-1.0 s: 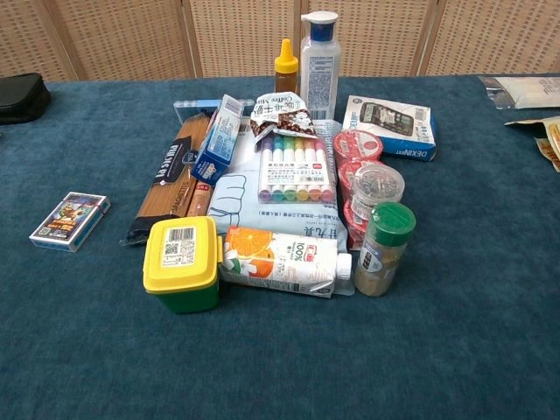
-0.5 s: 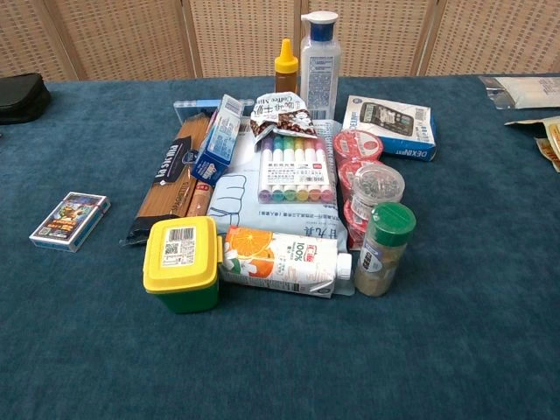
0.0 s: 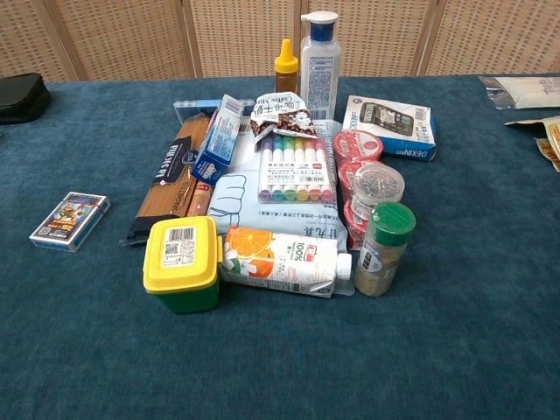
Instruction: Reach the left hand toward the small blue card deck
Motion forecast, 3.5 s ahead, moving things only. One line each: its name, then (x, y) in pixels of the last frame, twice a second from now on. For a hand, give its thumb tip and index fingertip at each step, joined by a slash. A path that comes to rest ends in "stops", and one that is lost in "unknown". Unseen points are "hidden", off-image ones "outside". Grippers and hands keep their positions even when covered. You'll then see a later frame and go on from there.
small blue card deck: (70, 222) (70, 222) (70, 222) (70, 222) (69, 223) (61, 226) (48, 187) (28, 75)
left robot hand: outside outside (7, 248)/(69, 163) (37, 255)/(97, 173) (48, 259)/(107, 185) (46, 257)/(97, 201) (34, 222)/(80, 159) (13, 121)/(49, 38)

